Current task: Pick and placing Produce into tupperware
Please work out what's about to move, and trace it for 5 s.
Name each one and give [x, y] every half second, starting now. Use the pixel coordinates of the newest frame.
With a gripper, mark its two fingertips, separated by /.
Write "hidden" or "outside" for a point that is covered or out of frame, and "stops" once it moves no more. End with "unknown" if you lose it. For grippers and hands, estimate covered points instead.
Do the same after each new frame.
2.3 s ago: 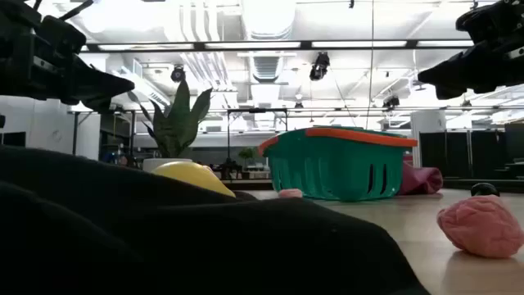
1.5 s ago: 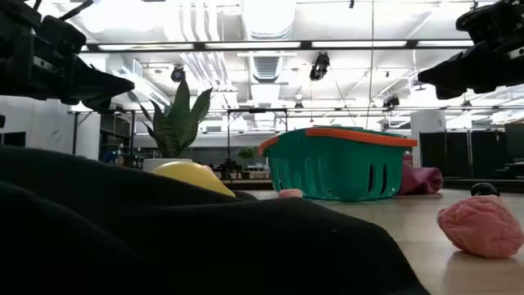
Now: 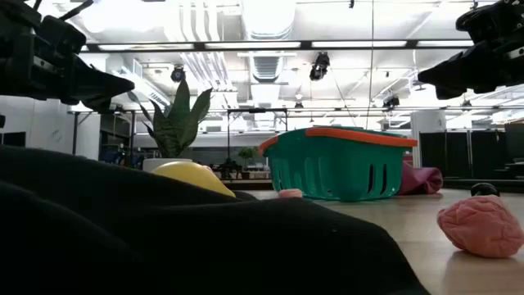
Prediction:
robot's left gripper: [131, 89]/[131, 89] [132, 89]/[132, 89] [131, 89]/[131, 89] [132, 89]/[132, 89] [136, 82]/[136, 81] [136, 49]/[133, 44] [136, 47]/[132, 42] stops
robot's right gripper: [419, 79]/[419, 79] [419, 79]/[419, 79] [418, 80]/[418, 80] [416, 74]/[416, 74] [430, 14]/[419, 25] outside/[413, 8] [439, 4]/[435, 37] [455, 47]/[468, 72] [456, 107]/[476, 121] [465, 148]/[487, 153] [470, 179]/[492, 179]

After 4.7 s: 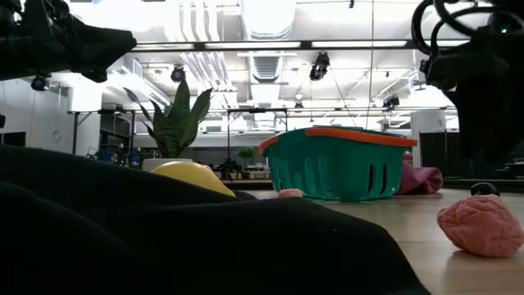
dark cherry with stem: [485, 195] [485, 195] [481, 195] [478, 195] [479, 195] [478, 195] [476, 195] [473, 195] [472, 195] [470, 194] [443, 152]
robot's right gripper: [469, 162]/[490, 164] [471, 186]/[493, 185] [474, 198]/[496, 194] [470, 197]/[492, 194] [457, 194]/[479, 190] [467, 198]/[485, 193] [469, 199]/[483, 193] [467, 200]/[477, 195] [468, 199]/[474, 197] [466, 198]/[472, 195] [439, 160]/[444, 161]

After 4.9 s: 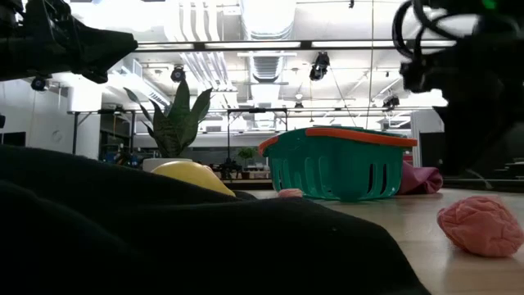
dark cherry with stem: [451, 165] [409, 102] [400, 50] [404, 47] [363, 62] [328, 81] [319, 92] [315, 102] [313, 138] [311, 163] [310, 175]
robot's right gripper: [446, 172]/[452, 172] [406, 105]/[408, 109] [406, 51]/[398, 57] [408, 49]/[400, 55] [358, 68]/[357, 71] [324, 87]/[327, 89] [313, 95]/[318, 96] [310, 105]/[315, 107] [309, 138]/[314, 139] [312, 159]/[317, 158] [313, 158]/[318, 156]

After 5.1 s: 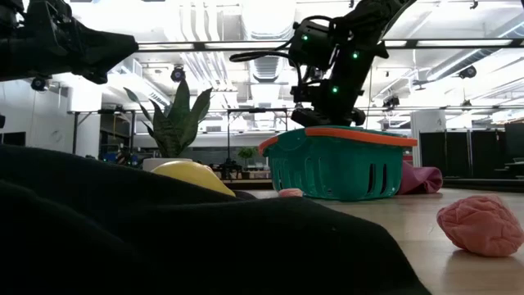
dark cherry with stem: [309, 177] [308, 178] [308, 183] [307, 186] stops
robot's right gripper: [312, 157]/[318, 156] [310, 156]/[315, 155] [308, 157]/[317, 154] [309, 145]/[316, 143] [322, 70]/[324, 77] outside outside outside outside outside outside

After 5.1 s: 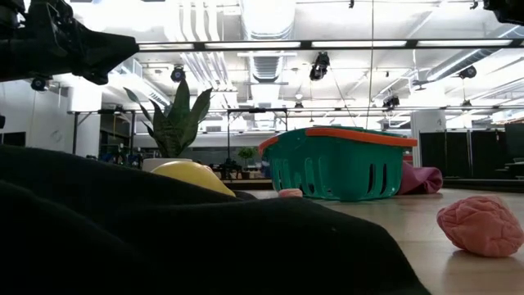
robot's left gripper: [138, 49]/[135, 46] [138, 49]/[135, 46] [138, 52]/[135, 48] [139, 55]/[136, 51] [140, 57]/[137, 54] [140, 58]/[138, 55] [141, 61]/[139, 58] stops

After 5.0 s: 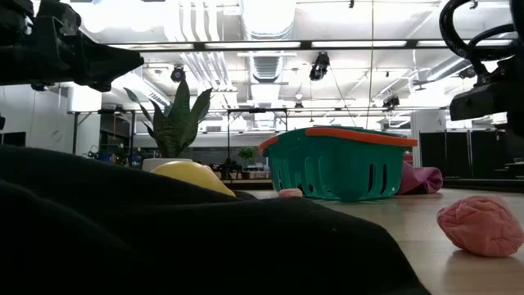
peach-coloured oval produce: hidden [516, 156] [449, 137] [382, 118] [327, 105] [323, 122] [320, 143] [318, 164] [317, 178] stops
robot's right gripper: outside [489, 171]/outside [365, 107]/[389, 113] [323, 106]/[341, 105] [314, 116]/[329, 114] [311, 135]/[326, 131] [307, 147]/[321, 143] [312, 164]/[325, 157] [309, 164]/[327, 155] [305, 124]/[322, 122] [329, 4]/[337, 18]

